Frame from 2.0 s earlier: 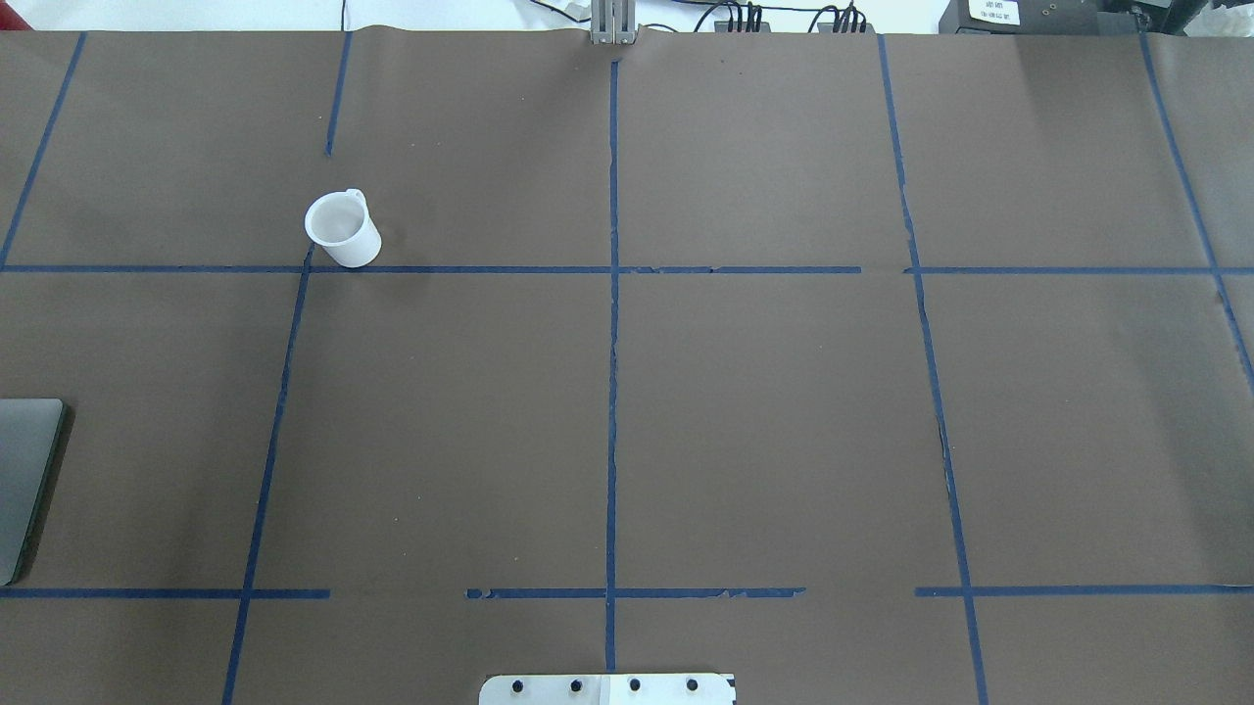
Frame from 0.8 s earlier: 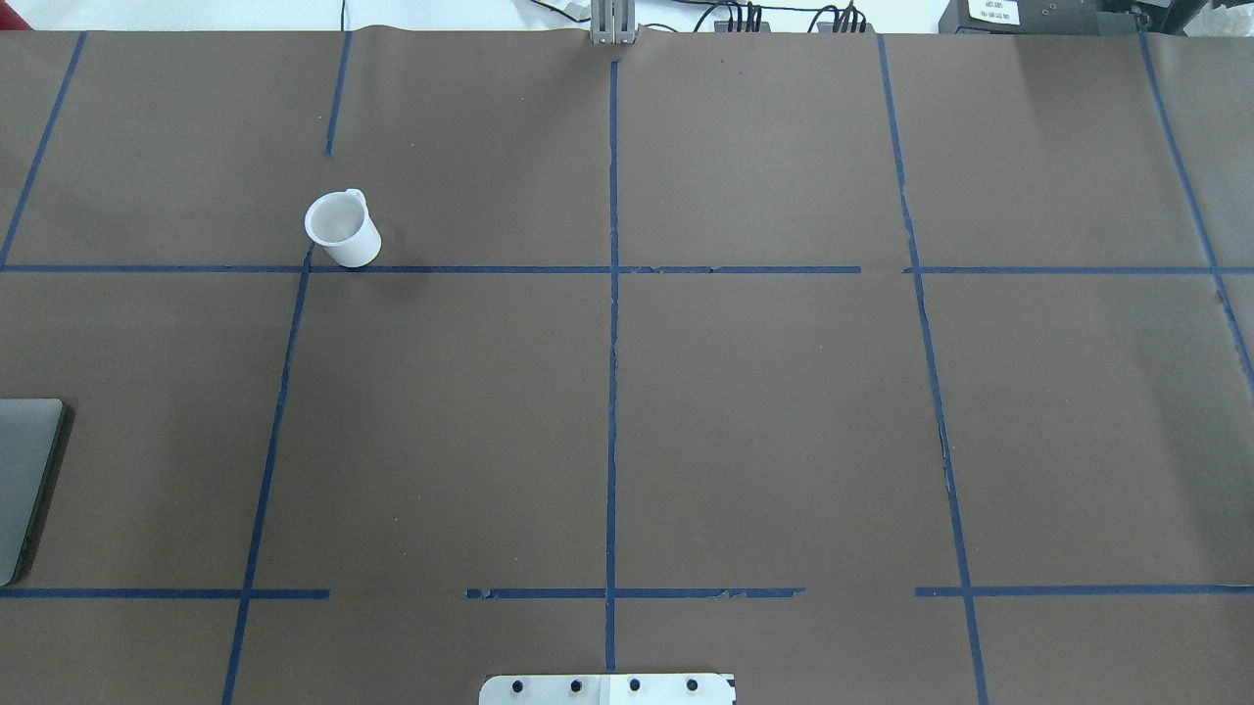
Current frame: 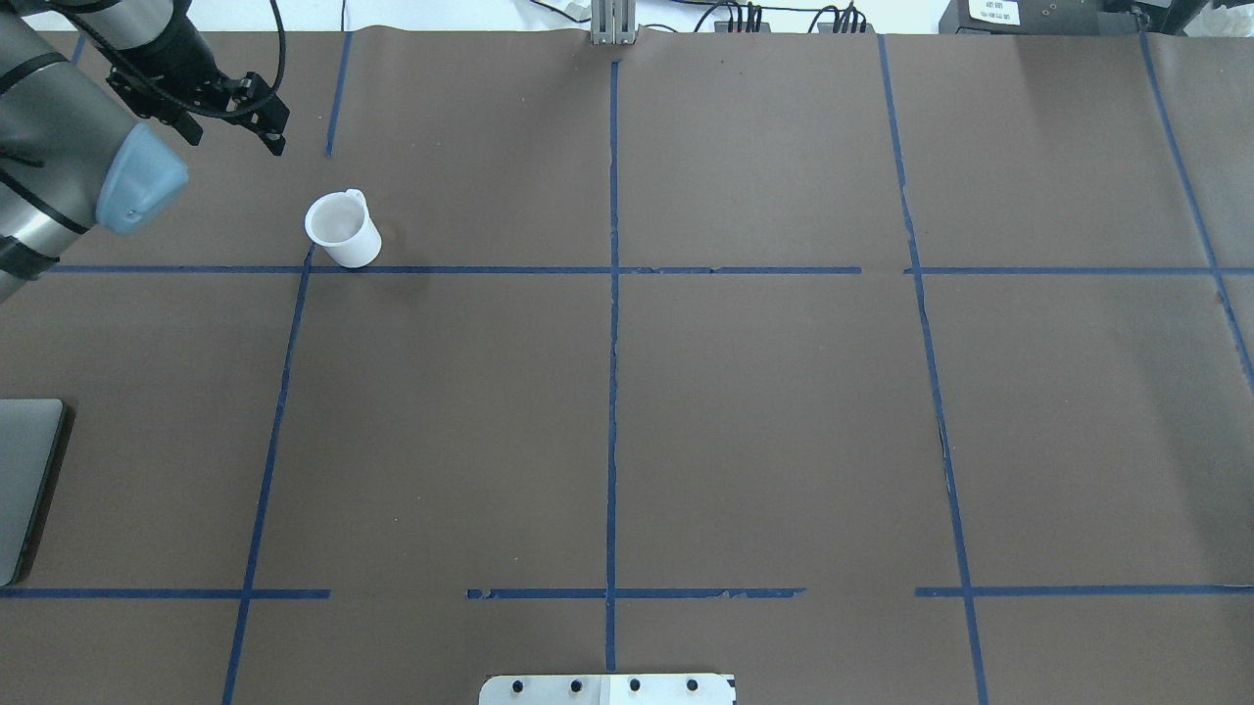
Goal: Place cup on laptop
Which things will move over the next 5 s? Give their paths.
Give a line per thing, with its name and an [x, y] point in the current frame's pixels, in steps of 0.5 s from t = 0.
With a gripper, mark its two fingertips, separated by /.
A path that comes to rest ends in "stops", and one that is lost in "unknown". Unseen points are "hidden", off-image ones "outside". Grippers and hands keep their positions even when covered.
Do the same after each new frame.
white cup with handle: [343, 227] [343, 227] [343, 227] [343, 227] [343, 233] [341, 228] [275, 178] [178, 184] [35, 313] hidden hidden
black robot gripper: [278, 153]/[196, 141] [329, 149]/[251, 143] [355, 174]/[283, 167] [377, 202]/[312, 195] [372, 212]/[344, 208] [361, 203]/[349, 201] [294, 154]/[281, 151] [201, 158]/[186, 154] outside outside outside

